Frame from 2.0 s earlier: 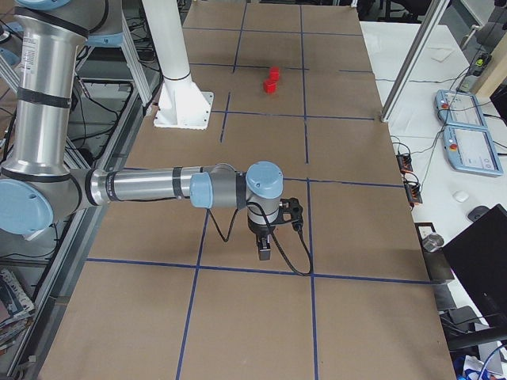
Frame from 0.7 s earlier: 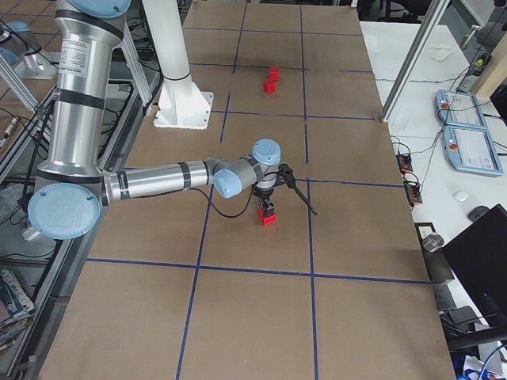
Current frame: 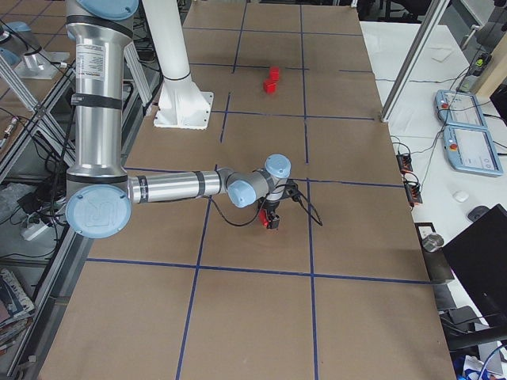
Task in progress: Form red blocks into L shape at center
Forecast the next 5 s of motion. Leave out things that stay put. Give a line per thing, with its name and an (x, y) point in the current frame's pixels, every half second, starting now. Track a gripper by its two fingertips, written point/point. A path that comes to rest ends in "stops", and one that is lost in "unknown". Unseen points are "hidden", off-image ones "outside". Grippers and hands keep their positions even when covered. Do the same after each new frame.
red block: (268, 217) (272, 205) (275, 193) (277, 171) (276, 128) (272, 119) (269, 112) (268, 110) (268, 111) (268, 111) hidden
robot's right gripper: (260, 208)/(269, 227) (259, 214)/(266, 227) (262, 202)/(268, 213) (269, 171)/(272, 181) (271, 128)/(270, 137) (265, 109)/(263, 116) (263, 108)/(261, 115) (264, 110)/(262, 116) (264, 109)/(262, 117) (266, 103)/(263, 115) (286, 92)/(284, 104)

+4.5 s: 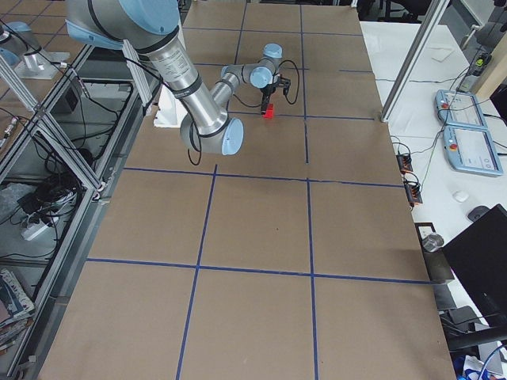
robot's left gripper: outside/(264, 4) outside/(264, 4) outside/(271, 3) outside/(278, 0) (284, 2)/(279, 6) (284, 22)/(281, 27) (272, 54)/(275, 61) (267, 69)/(275, 76) (265, 77)/(274, 85) (262, 81)/(271, 89) (263, 84)/(270, 92)
robot's right gripper: (266, 103)/(264, 114) (288, 92)/(286, 105) (315, 113)/(317, 128) (325, 160)/(334, 179) (292, 214)/(302, 238) (269, 236)/(275, 263) stops

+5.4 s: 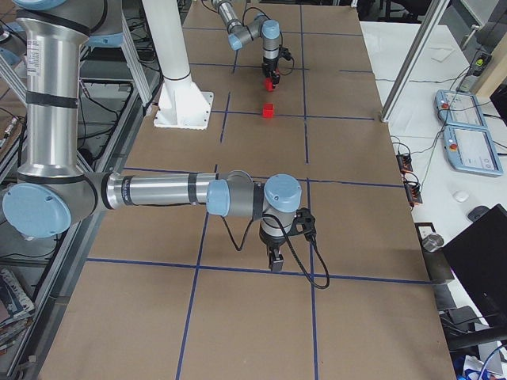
red block: (270, 85) (277, 91) (283, 97) (287, 102) (283, 106) (280, 110) stops
robot's left gripper: (266, 86)/(271, 91) (274, 85)/(276, 91) (282, 93)/(283, 99) (285, 104)/(286, 111) (280, 109)/(281, 116) (278, 111)/(278, 118) (276, 112)/(276, 119) (276, 112)/(276, 119) (276, 112)/(276, 119) (276, 110)/(276, 119) (280, 102)/(280, 113)

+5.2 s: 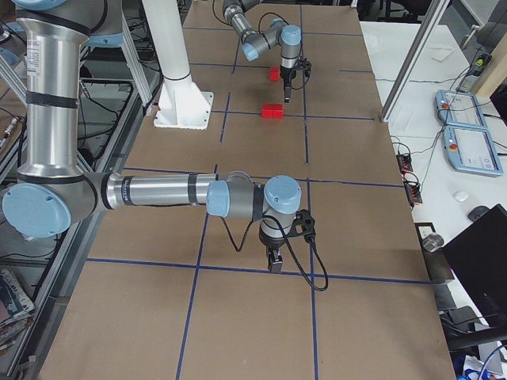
red block: (274, 74) (274, 74) (274, 74) (274, 74) (274, 74) (276, 73) (278, 73) (279, 77) (279, 84) (278, 91) (277, 97)
robot's left gripper: (284, 94)/(284, 104) (286, 69)/(286, 79) (282, 62)/(280, 71) (277, 67)/(274, 76) (273, 73)/(271, 82) (274, 77)/(273, 83) (278, 75)/(280, 81) (272, 79)/(280, 82) (272, 88)/(282, 88) (273, 99)/(283, 99) (270, 103)/(280, 103)

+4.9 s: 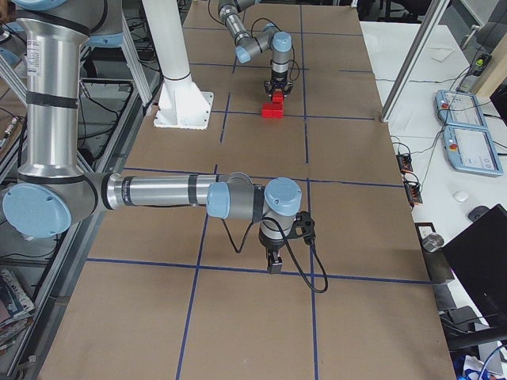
robot's left gripper: (270, 102)/(280, 102) (270, 105)/(280, 106) (270, 107)/(279, 107) (269, 107)/(279, 107) (270, 107)/(280, 107) (270, 107)/(281, 107) (268, 105)/(284, 107) (264, 91)/(281, 95) (264, 65)/(277, 71) (276, 41)/(279, 51) (287, 12)/(284, 21)

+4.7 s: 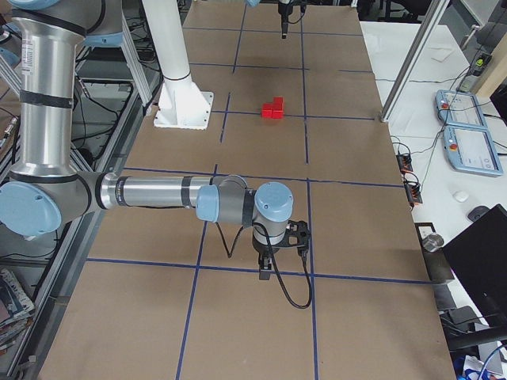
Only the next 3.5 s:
robot's left gripper: (281, 31)/(282, 41) (286, 2)/(282, 11) outside/(273, 1) stops

